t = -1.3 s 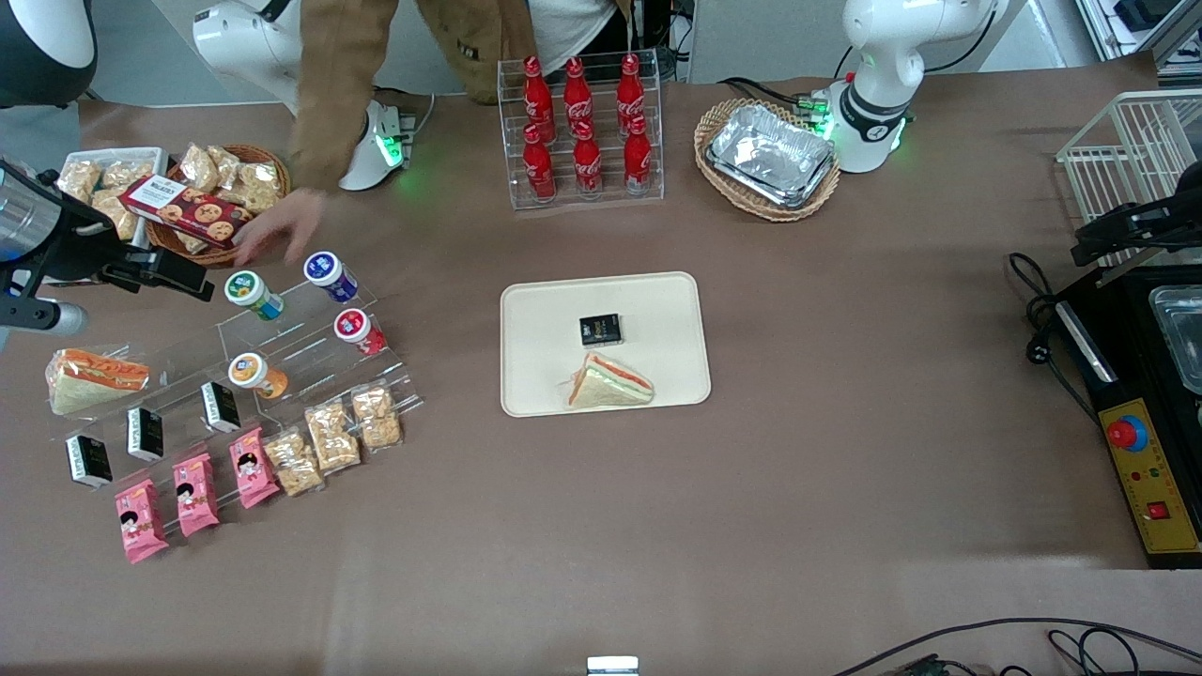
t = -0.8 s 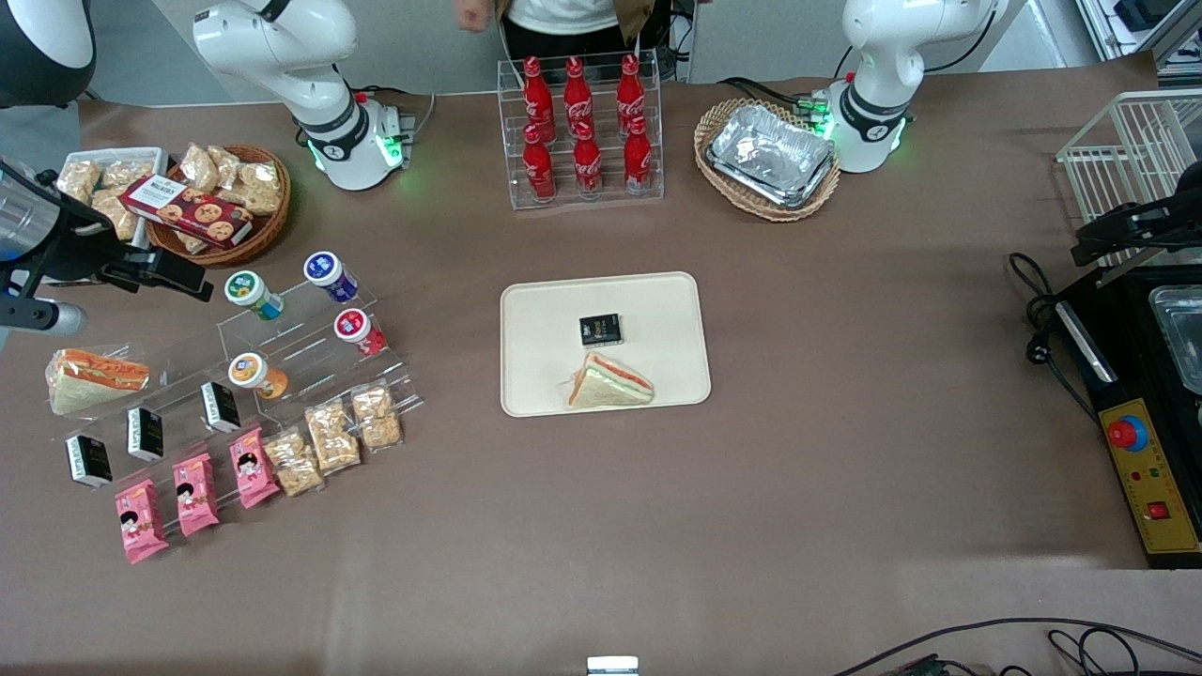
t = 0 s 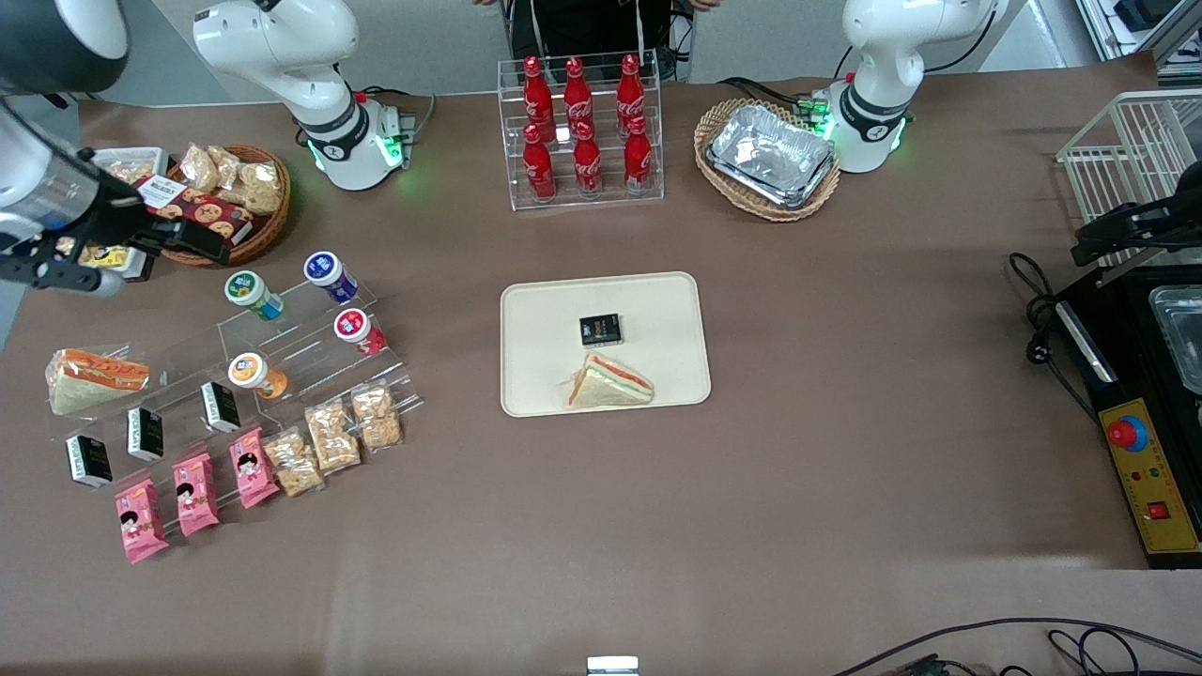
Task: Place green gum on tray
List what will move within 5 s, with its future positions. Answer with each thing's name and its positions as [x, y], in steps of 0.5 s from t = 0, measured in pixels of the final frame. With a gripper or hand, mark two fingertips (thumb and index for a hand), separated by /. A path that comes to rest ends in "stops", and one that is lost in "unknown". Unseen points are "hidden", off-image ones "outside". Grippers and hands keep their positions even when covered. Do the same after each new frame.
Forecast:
green gum bottle: [254, 295] [254, 295] [254, 295] [254, 295] [254, 295] [250, 298] [239, 301] [193, 291] [212, 279] [355, 279] [445, 300]
hand on the left: [496, 2]/[486, 6] [497, 3]/[488, 8] [500, 5]/[490, 13] [502, 6]/[494, 15] [506, 4]/[499, 10] [509, 8]/[501, 18] [511, 12]/[503, 24] [511, 6]/[502, 13] stops
gripper: [164, 251]/[225, 259] [189, 248]/[245, 251] [192, 269]/[245, 270] [206, 281]/[258, 282] [218, 287]/[267, 288] [231, 291]/[263, 292] [215, 294]/[248, 294] [156, 281]/[195, 280] [166, 269]/[205, 268] [334, 255]/[374, 258] [446, 290]/[480, 295]

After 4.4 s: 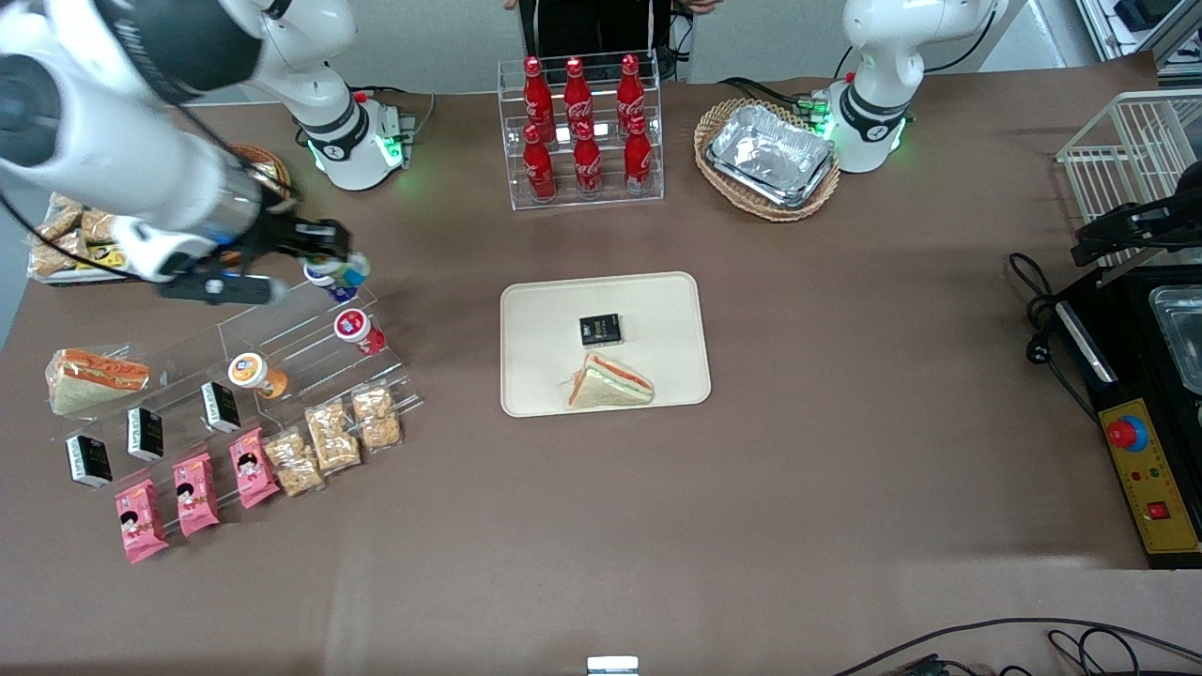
green gum bottle: [336, 274] [426, 295] [497, 316] [522, 329] stops
gripper: [310, 252]/[350, 254] [426, 287]/[461, 292] [485, 309]/[516, 315] [502, 322]/[531, 327] [512, 322]/[541, 327] [514, 324]/[543, 330] [505, 323]/[550, 333] [424, 330]/[473, 338] [311, 327]/[364, 328] [198, 309]/[257, 305] [142, 295]/[206, 294]

